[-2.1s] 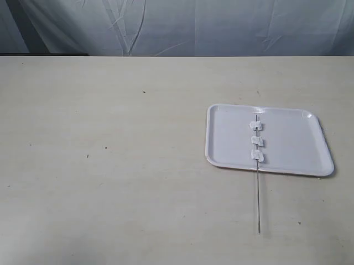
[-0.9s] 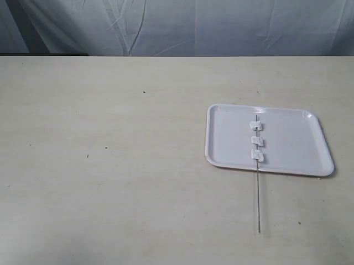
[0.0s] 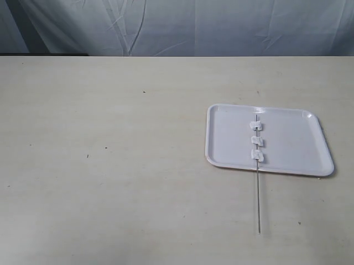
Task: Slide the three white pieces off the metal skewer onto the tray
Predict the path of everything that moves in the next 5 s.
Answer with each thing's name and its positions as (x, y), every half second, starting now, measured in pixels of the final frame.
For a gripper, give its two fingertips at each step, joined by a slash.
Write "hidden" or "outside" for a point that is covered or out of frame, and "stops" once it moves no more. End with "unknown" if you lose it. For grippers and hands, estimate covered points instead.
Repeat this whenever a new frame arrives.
metal skewer: (258, 174) (258, 174) (258, 174) (258, 174) (258, 174) (258, 174) (258, 174) (254, 173) (248, 172) (250, 164) (263, 147)
white piece: (256, 126) (256, 126) (256, 126) (256, 126) (256, 126) (256, 126) (256, 126) (252, 125) (243, 123) (241, 111) (246, 83)
white piece: (257, 141) (257, 141) (257, 141) (257, 141) (257, 141) (257, 141) (257, 141) (253, 140) (246, 138) (244, 128) (253, 104)
white piece: (257, 155) (257, 155) (257, 155) (257, 155) (257, 155) (257, 155) (257, 155) (254, 154) (247, 153) (247, 144) (258, 124)
robot's left gripper: outside outside outside outside (120, 55)/(131, 57) (142, 106)/(158, 108) (169, 119)/(188, 124) (171, 113)/(190, 117) (172, 114)/(191, 118) (175, 115)/(193, 119) (194, 99)/(211, 95)
robot's right gripper: outside outside outside outside (295, 98)/(322, 108) (260, 146)/(285, 152) (251, 179)/(275, 184) (236, 190)/(260, 194) (243, 189)/(249, 191) (246, 188)/(246, 188) (257, 169)/(257, 169)

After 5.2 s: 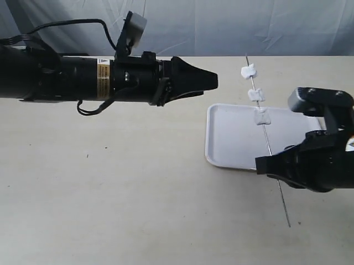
metal skewer: (268, 140) (290, 153) (289, 157) (289, 156) (290, 154) (290, 157) (291, 167) (290, 164) (290, 163) (291, 157) (293, 149)
white piece: (248, 72) (261, 62) (264, 66) (268, 62) (272, 59) (267, 49) (244, 47) (237, 120) (245, 141) (250, 145) (250, 145)
white piece: (256, 95) (273, 94) (273, 98) (277, 95) (280, 94) (280, 97) (280, 107) (280, 105) (281, 104) (283, 100) (287, 94)
white piece: (262, 116) (282, 123) (281, 126) (283, 125) (285, 124) (286, 128) (286, 138) (286, 135) (286, 134) (287, 130) (290, 125)
robot's left gripper: (206, 90)/(221, 83) (242, 63)/(252, 50) (256, 72)/(267, 60) (270, 65)/(280, 55) (274, 62)/(276, 61) (275, 48)/(275, 47) (243, 55)/(245, 54) (234, 136)/(235, 136) (236, 138)/(247, 139) (237, 96)/(245, 89) (262, 86)/(271, 76)
robot's right gripper: (268, 169)/(269, 169) (291, 191)/(292, 191) (288, 194)/(289, 194) (286, 193)/(287, 193) (286, 193)/(287, 193) (286, 198)/(287, 198) (287, 207)/(287, 207) (286, 205)/(287, 205) (286, 204)/(286, 204) (285, 201)/(286, 201) (288, 193)/(289, 193)

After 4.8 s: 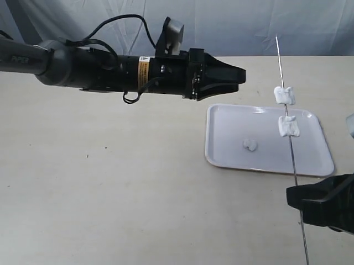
metal skewer: (292, 151) (295, 146) (297, 141) (296, 140) (297, 138) (298, 137) (297, 144) (292, 160) (290, 157) (290, 154) (291, 153)
white piece: (284, 96) (292, 91) (296, 87) (295, 85) (297, 83) (299, 81) (300, 68) (278, 62) (243, 104) (229, 132) (226, 134)
white piece: (289, 126) (294, 121) (297, 117) (296, 117) (297, 115) (299, 114) (298, 120) (292, 134) (291, 133) stops
robot's left gripper: (241, 85)/(248, 75) (273, 84)/(284, 74) (293, 93)/(305, 84) (280, 85)/(292, 76) (286, 88)/(299, 80) (291, 84)/(292, 83) (298, 70)/(299, 70) (270, 18)/(271, 17) (242, 108)/(242, 108) (231, 130)/(232, 130) (238, 125)/(249, 123)
robot's right gripper: (287, 195)/(288, 195) (290, 187)/(291, 187) (287, 186)/(287, 186) (286, 185)/(287, 185) (286, 185)/(286, 185) (286, 185)/(286, 185) (286, 190)/(286, 190) (280, 211)/(281, 211) (279, 203)/(280, 203) stops

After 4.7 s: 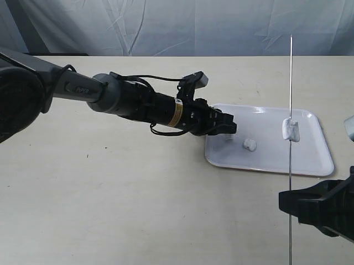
metal skewer: (290, 153) (291, 153) (298, 139) (305, 126) (304, 130) (306, 124) (304, 126) (298, 145) (294, 161) (294, 150) (299, 103)
white piece: (291, 130) (291, 130) (299, 120) (308, 110) (306, 110) (309, 105) (308, 90) (291, 52) (261, 41) (236, 98) (234, 118)
robot's left gripper: (231, 130)/(236, 129) (237, 101)/(245, 96) (276, 104)/(286, 98) (306, 119)/(320, 115) (305, 112)/(310, 111) (312, 108)/(313, 107) (307, 90)/(308, 90) (301, 54)/(302, 53) (256, 17)/(257, 16) (236, 98)/(237, 98) (230, 125)/(233, 125)
robot's right gripper: (279, 201)/(280, 201) (280, 201)/(281, 201) (287, 189)/(288, 189) (294, 172)/(295, 172) (293, 174)/(294, 174) (292, 174)/(293, 174) (290, 174)/(291, 174) (288, 185)/(289, 185) (290, 200)/(291, 200) (288, 191)/(289, 191) (299, 158)/(300, 158)

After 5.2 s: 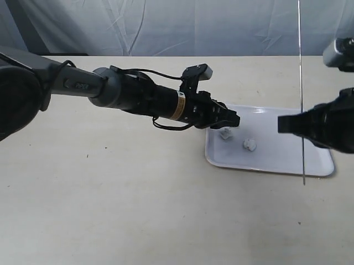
metal skewer: (301, 84) (287, 100) (275, 114) (272, 122) (268, 129) (265, 136) stops
white piece: (233, 124) (240, 128) (245, 131) stops
robot's left gripper: (233, 121)/(240, 122) (232, 125)/(240, 127) (217, 41)/(222, 42) outside outside outside outside outside outside outside outside
robot's right gripper: (296, 124)/(297, 124) (295, 121)/(296, 121) (278, 146)/(278, 146) (268, 146)/(277, 147) (273, 116)/(297, 114) (349, 73)/outside outside outside outside outside outside

